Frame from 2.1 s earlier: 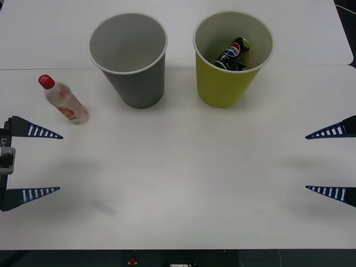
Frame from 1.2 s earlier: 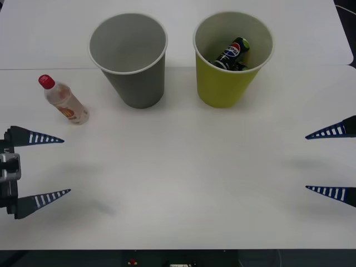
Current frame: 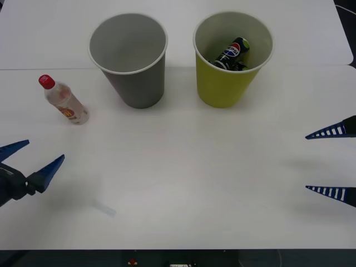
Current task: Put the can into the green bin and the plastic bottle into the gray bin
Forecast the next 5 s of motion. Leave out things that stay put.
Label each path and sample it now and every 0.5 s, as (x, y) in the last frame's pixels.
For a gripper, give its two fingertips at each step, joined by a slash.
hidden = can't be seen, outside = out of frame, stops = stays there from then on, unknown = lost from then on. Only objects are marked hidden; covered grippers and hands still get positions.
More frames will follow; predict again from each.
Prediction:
plastic bottle with red cap: (66, 101) (66, 101) (66, 101) (66, 101) (66, 101) (67, 101) (69, 100) (63, 98) (55, 96) (47, 92) (40, 77)
robot's left gripper: (61, 159)/(28, 144) (64, 147)/(31, 144) (71, 132)/(41, 138) (76, 119)/(46, 124) (83, 109)/(53, 112) (87, 98)/(58, 102) (87, 96)/(62, 99) (78, 97)/(71, 98) (70, 98)/(63, 98) (60, 97)/(53, 97) (47, 92)/(40, 92)

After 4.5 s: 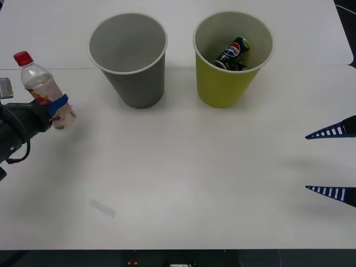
plastic bottle with red cap: (47, 93) (41, 78) (34, 62) (39, 43) (71, 20) (105, 6) (122, 29) (133, 63) (129, 72) stops
robot's left gripper: (60, 97)/(54, 97) (48, 93)/(40, 93) (45, 75)/(37, 74) (51, 54)/(44, 51) (80, 25)/(73, 22) (112, 11)/(105, 7) (122, 10)/(115, 6) (133, 18)/(108, 3) (116, 22)/(89, 2) (85, 50)/(63, 25) (59, 92)/(45, 59)

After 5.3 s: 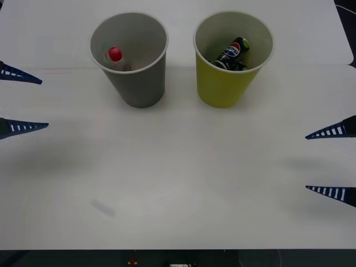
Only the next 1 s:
robot's left gripper: (46, 120)/(39, 81) (29, 158)/(29, 115) (10, 189)/(16, 143)

